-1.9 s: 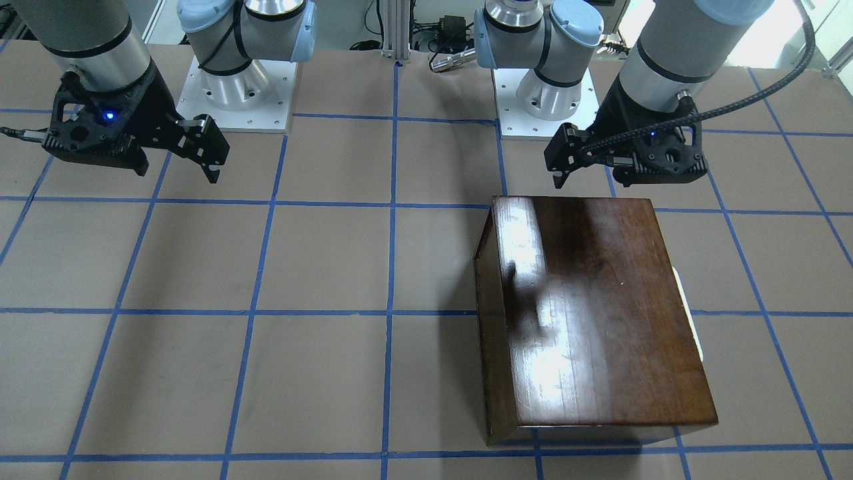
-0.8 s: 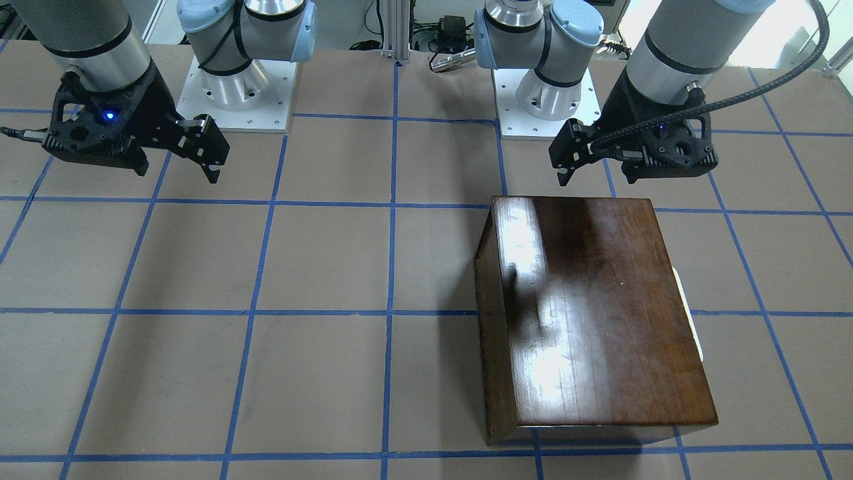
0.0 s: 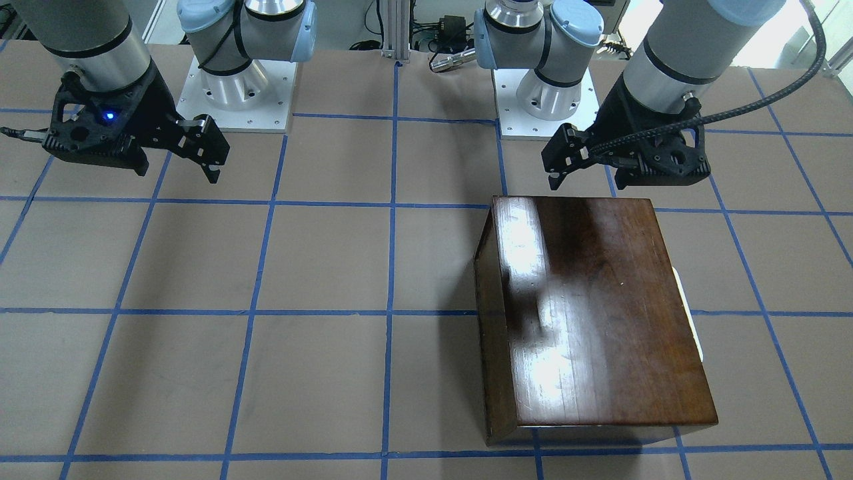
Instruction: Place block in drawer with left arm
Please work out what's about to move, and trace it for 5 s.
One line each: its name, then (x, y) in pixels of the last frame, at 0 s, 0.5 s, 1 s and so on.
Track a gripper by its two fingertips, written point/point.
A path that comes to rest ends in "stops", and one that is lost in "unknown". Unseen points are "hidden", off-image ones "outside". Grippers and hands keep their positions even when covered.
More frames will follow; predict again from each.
robot's left gripper: (614, 185)/(554, 186) (632, 191)/(571, 194) (634, 193)/(573, 197) (628, 196)/(567, 198) (628, 197)/(567, 199) (637, 199)/(576, 202) (688, 212)/(632, 221) (761, 242)/(710, 251) (799, 272)/(749, 273) (773, 302)/(728, 295) (746, 311)/(705, 304)

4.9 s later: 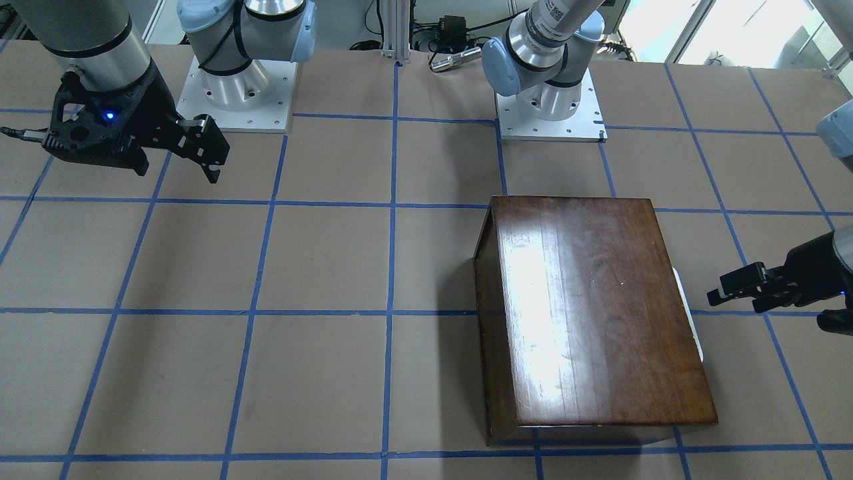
wooden drawer: (596, 325) (596, 325) (596, 325) (596, 325) (596, 325) (604, 325) (615, 325) (623, 325) (631, 325) (637, 325) (647, 325)
robot's left gripper: (752, 307)/(710, 300) (733, 318)/(695, 311) (721, 322)/(685, 315) (714, 322)/(679, 315) (714, 326)/(679, 319) (722, 328)/(685, 322) (736, 330)/(696, 325) (745, 330)/(704, 326) (755, 330)/(712, 326) (763, 332)/(718, 327) (776, 334)/(728, 329)

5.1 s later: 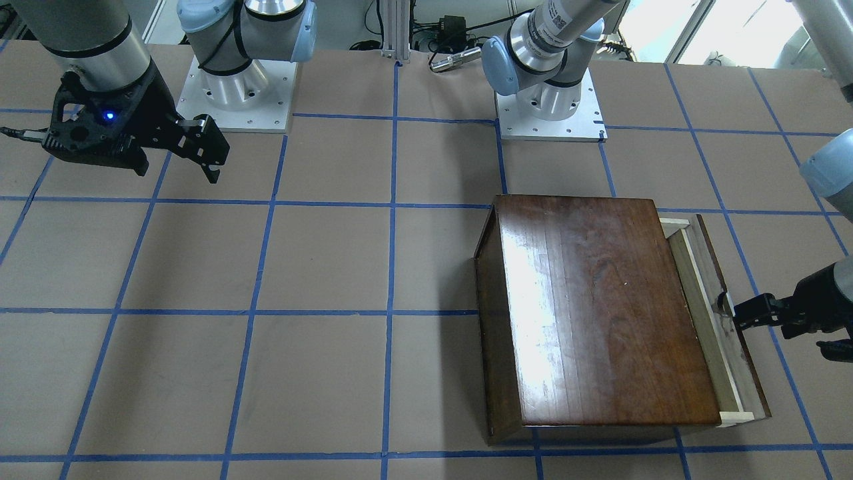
wooden drawer: (649, 325) (653, 325) (657, 325) (661, 325) (667, 325) (673, 325) (679, 325) (684, 325) stops
robot's left gripper: (780, 334)/(731, 329) (788, 335)/(738, 331) (795, 336)/(744, 332) (799, 337)/(747, 332) (805, 335)/(752, 330) (814, 336)/(760, 329) (819, 337)/(765, 330) (832, 340)/(777, 333) (838, 338)/(782, 331) outside/(818, 323) outside

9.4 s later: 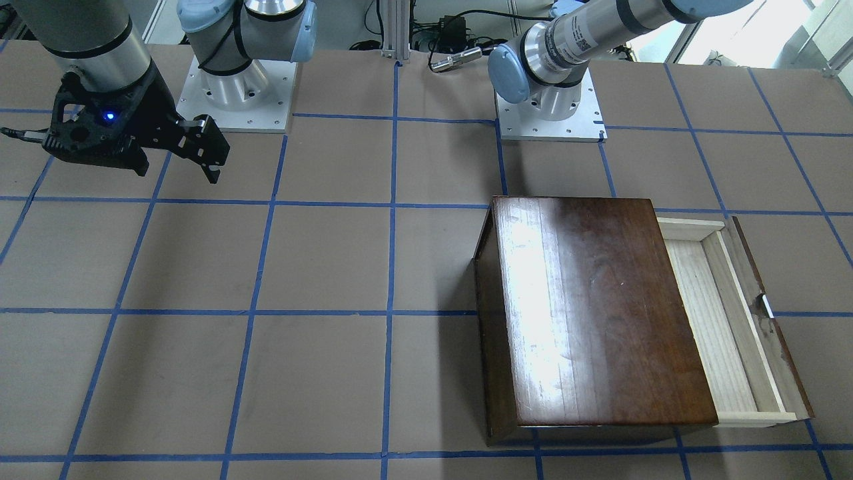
yellow block: hidden hidden hidden (745, 313) (731, 315) (717, 318) (709, 319) stops
robot's left gripper: outside outside (804, 311)/(773, 311) (759, 305)/(729, 305) (734, 311)/(706, 311) (724, 311)/(696, 310) (736, 296)/(691, 293) (765, 270)/(715, 275) (726, 241)/(667, 247) (652, 207)/(594, 221) (620, 193)/(561, 202)

